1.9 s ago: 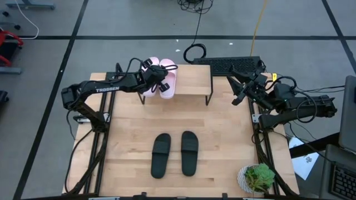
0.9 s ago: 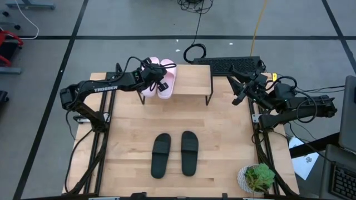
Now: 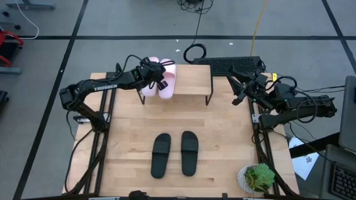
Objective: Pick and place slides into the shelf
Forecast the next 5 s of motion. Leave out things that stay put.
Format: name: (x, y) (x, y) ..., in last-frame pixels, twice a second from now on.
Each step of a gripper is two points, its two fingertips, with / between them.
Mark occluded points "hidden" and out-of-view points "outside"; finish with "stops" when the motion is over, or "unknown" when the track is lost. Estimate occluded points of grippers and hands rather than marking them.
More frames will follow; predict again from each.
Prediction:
robot's left gripper: (160, 67)/(163, 71) (159, 65)/(163, 70) (159, 65)/(163, 70) (162, 68)/(165, 73) (162, 69)/(166, 74) (159, 67)/(163, 73) (145, 68)/(149, 73) (149, 100)/(151, 107) (156, 139)/(158, 145) (157, 150)/(159, 155) (157, 148)/(159, 154)
robot's right gripper: (228, 76)/(231, 71) (228, 76)/(231, 71) (228, 76)/(231, 71) (228, 76)/(231, 71) (228, 76)/(231, 71) (228, 76)/(231, 71) (227, 76)/(231, 72) (204, 117)/(203, 111) (199, 155)/(197, 150) (202, 160)/(200, 154) (202, 160)/(200, 154)

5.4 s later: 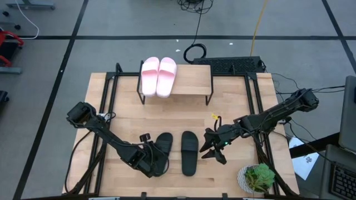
black slide: (161, 155) (162, 154) (163, 154) (166, 152) (171, 142) (179, 107) (185, 84) (186, 80) stops
robot's left gripper: (158, 146)/(160, 152) (160, 148)/(161, 154) (164, 147)/(165, 150) (165, 148)/(165, 148) (169, 135)/(169, 135) (178, 99)/(178, 99) (185, 73)/(185, 73) (185, 73)/(185, 73) stops
robot's right gripper: (202, 158)/(200, 153) (201, 158)/(200, 153) (201, 158)/(200, 153) (201, 158)/(200, 153) (196, 151)/(194, 145) (210, 125)/(208, 118) (209, 122)/(209, 115) (208, 118)/(208, 111) stops

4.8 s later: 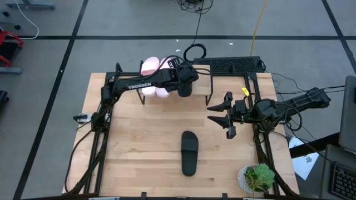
robot's left gripper: (183, 70)/(183, 70) (183, 70)/(184, 71) (183, 70)/(184, 71) (183, 70)/(184, 73) (183, 71)/(184, 73) (184, 71)/(185, 74) (183, 70)/(186, 76) (185, 72)/(188, 79) (167, 68)/(172, 75) (151, 88)/(156, 95) (152, 94)/(156, 101)
robot's right gripper: (208, 116)/(208, 109) (208, 116)/(208, 109) (208, 116)/(208, 109) (208, 117)/(208, 109) (208, 117)/(208, 109) (208, 116)/(208, 109) (208, 117)/(208, 110) (208, 117)/(207, 110) (213, 123)/(212, 116) (205, 153)/(203, 147) (194, 163)/(192, 157)

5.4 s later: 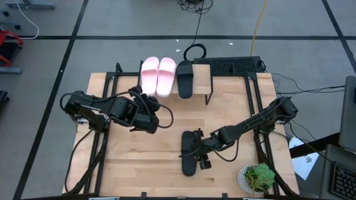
black slide: (190, 153) (190, 153) (190, 151) (190, 148) (190, 148) (188, 146) (186, 145) (186, 145) (188, 139) (190, 113) (193, 82)
robot's left gripper: (152, 98)/(155, 104) (152, 98)/(155, 104) (152, 98)/(155, 104) (152, 98)/(155, 104) (152, 98)/(155, 104) (152, 98)/(155, 104) (152, 98)/(155, 104) (152, 98)/(155, 104) (152, 97)/(155, 104) (151, 90)/(154, 96) (147, 77)/(150, 83)
robot's right gripper: (192, 158)/(190, 152) (191, 156)/(190, 150) (190, 148)/(189, 142) (190, 144)/(189, 139) (191, 144)/(190, 138) (189, 140)/(189, 135) (188, 137)/(188, 137) (189, 137)/(189, 137) (191, 135)/(191, 135) (196, 104)/(196, 104) (199, 75)/(199, 75)

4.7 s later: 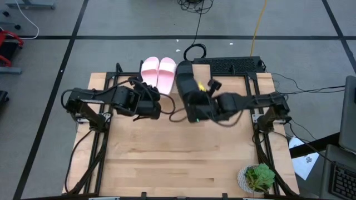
black slide: (191, 98) (194, 72) (200, 65) (201, 73) (201, 75) (201, 76) stops
robot's left gripper: (150, 86)/(153, 92) (143, 70)/(146, 76) (134, 59)/(137, 65) (132, 55)/(136, 61) (133, 54)/(137, 60) (133, 54)/(137, 60) (133, 55)/(137, 60) (133, 55)/(137, 60) (133, 55)/(137, 60) (133, 54)/(137, 60) (127, 52)/(131, 58)
robot's right gripper: (197, 90)/(197, 90) (202, 67)/(202, 67) (207, 59)/(207, 59) (207, 66)/(207, 66) (207, 69)/(207, 69) (207, 70)/(207, 70) (207, 73)/(207, 73) (205, 75)/(206, 73) (205, 76)/(207, 73) stops

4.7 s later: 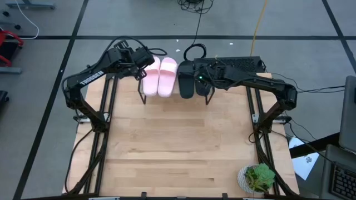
robot's left gripper: (132, 54)/(136, 59) (120, 51)/(125, 56) (101, 53)/(107, 57) (88, 69)/(91, 73) (108, 88)/(109, 93) (124, 97)/(124, 102) (134, 103)/(134, 108) (137, 109)/(138, 115) (141, 110)/(142, 115) stops
robot's right gripper: (205, 78)/(207, 74) (204, 79)/(206, 75) (211, 68)/(214, 64) (237, 78)/(239, 74) (231, 103)/(230, 99) (228, 112)/(227, 108) (234, 114)/(233, 110) (233, 115)/(232, 111) (234, 114)/(233, 110) (226, 118)/(225, 114) (224, 121)/(223, 117)

